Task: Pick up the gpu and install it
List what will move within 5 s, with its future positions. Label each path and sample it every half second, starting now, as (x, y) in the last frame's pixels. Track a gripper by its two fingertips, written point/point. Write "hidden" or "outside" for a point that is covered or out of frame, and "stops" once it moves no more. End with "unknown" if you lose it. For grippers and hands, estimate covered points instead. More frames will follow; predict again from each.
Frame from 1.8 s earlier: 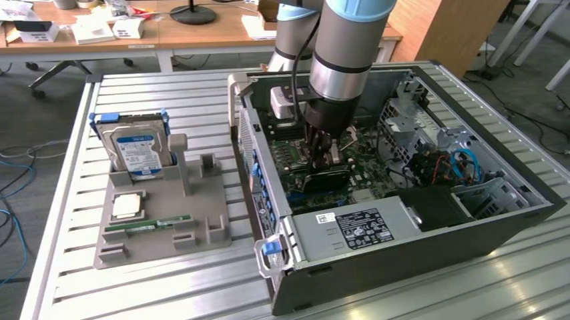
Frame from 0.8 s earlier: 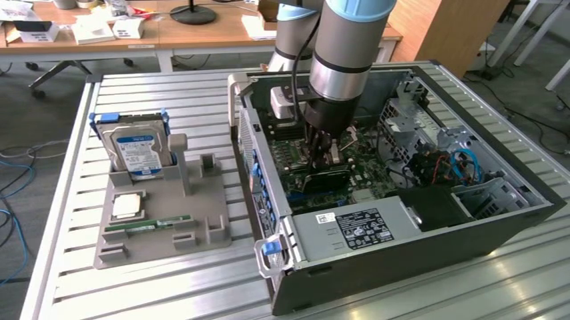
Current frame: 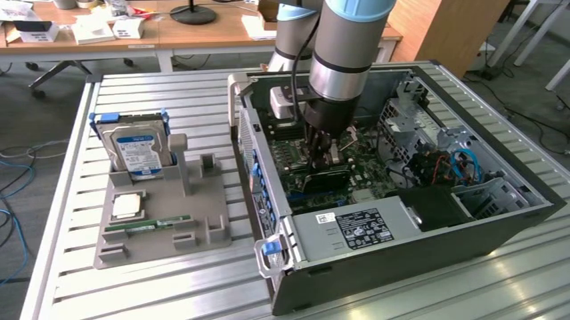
gripper: (312, 173)/(312, 174) (312, 173)/(312, 174) (312, 173)/(312, 174) (312, 173)/(312, 174) (312, 173)/(312, 173) (312, 171)/(312, 171) (313, 166)/(314, 167) (315, 161)/(315, 161) (316, 157)/(316, 157) stops

